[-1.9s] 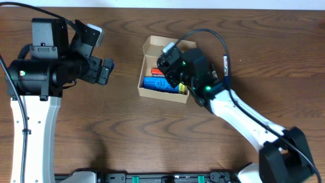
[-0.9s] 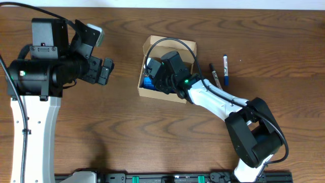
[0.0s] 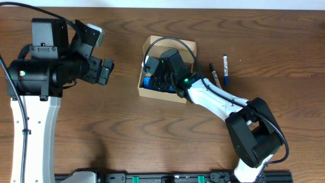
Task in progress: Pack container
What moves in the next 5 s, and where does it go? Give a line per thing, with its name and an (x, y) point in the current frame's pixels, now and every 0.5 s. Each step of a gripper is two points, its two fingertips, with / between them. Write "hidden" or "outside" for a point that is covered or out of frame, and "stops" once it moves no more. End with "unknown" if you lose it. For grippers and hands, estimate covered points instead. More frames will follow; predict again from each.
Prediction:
robot's right gripper: (150, 79)/(158, 63) (167, 65)/(186, 50) (197, 69)/(216, 70) (185, 73)/(195, 73) (186, 70)/(193, 70) (186, 72)/(192, 72) (186, 69)/(190, 68) (182, 70)/(194, 66) (195, 47)/(214, 43) (214, 59)/(229, 56) (207, 73)/(219, 71)

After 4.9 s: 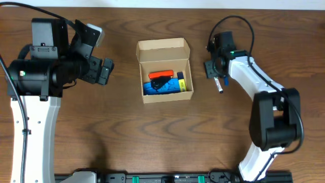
robot's right gripper: (208, 71)/(221, 69) (210, 75)/(218, 74) (214, 75)/(215, 75) (207, 34)/(209, 34) (167, 70)/(167, 69) (158, 86)/(158, 85) (161, 93)/(159, 80) (189, 47)/(201, 34) (231, 55)/(247, 53) (221, 65)/(237, 66) (217, 71)/(233, 72)

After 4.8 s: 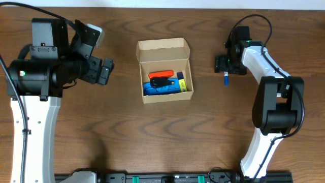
white marker with blue cap: (225, 70) (223, 71) (221, 72) (195, 51) (173, 54) (164, 78) (166, 78) (167, 79) stops
robot's left gripper: (85, 54)/(112, 66) (85, 54)/(112, 66) (85, 54)/(112, 66) (85, 54)/(112, 66) (85, 54)/(112, 66) (85, 54)/(112, 66) (85, 54)/(112, 66) (84, 47)/(112, 59) (104, 42)/(105, 42) (124, 50)/(124, 50) (137, 57)/(137, 56)
robot's right gripper: (217, 69)/(234, 71) (219, 69)/(229, 70) (220, 71)/(222, 71) (211, 36)/(212, 36) (159, 64)/(159, 62) (163, 80)/(163, 79) (164, 82)/(164, 75) (196, 33)/(196, 33) (205, 45)/(205, 45) (193, 54)/(193, 54) (183, 52)/(183, 52)

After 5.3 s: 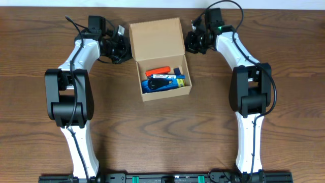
cardboard box with hinged lid: (160, 59) (162, 58) (163, 62) (165, 70) (166, 72) (166, 72) (165, 72) (164, 72) (164, 72) (162, 72) (160, 72)
robot's left gripper: (139, 52)/(140, 52) (141, 43)/(141, 43) (138, 40)/(138, 40) (147, 60)/(148, 60) (148, 64)/(149, 64) (154, 83)/(154, 83) (153, 85)/(154, 85) (150, 87)/(150, 87) (136, 75)/(137, 75) (114, 75)/(114, 75) (98, 106)/(98, 106)
robot's right gripper: (181, 46)/(181, 46) (178, 36)/(178, 36) (183, 25)/(183, 25) (187, 43)/(187, 43) (193, 51)/(193, 51) (187, 71)/(187, 71) (189, 68)/(189, 68) (206, 63)/(206, 63) (198, 75)/(198, 75) (186, 80)/(186, 80) (202, 75)/(202, 75)

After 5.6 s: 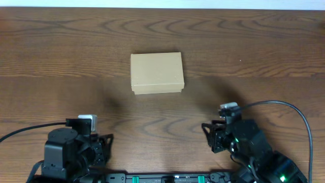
robot's left gripper: (99, 134)/(113, 135) (94, 135)/(119, 134) (93, 136)/(118, 134) (95, 107)/(121, 112) (103, 113)/(126, 118) stops
robot's right gripper: (202, 125)/(212, 122) (193, 129)/(216, 126) (193, 130)/(215, 126) (193, 130)/(215, 127) (193, 130)/(215, 127) (192, 130)/(215, 127) (192, 130)/(215, 127) (198, 137)/(222, 135) (200, 133)/(222, 130) (197, 132)/(217, 129) (198, 131)/(218, 128)

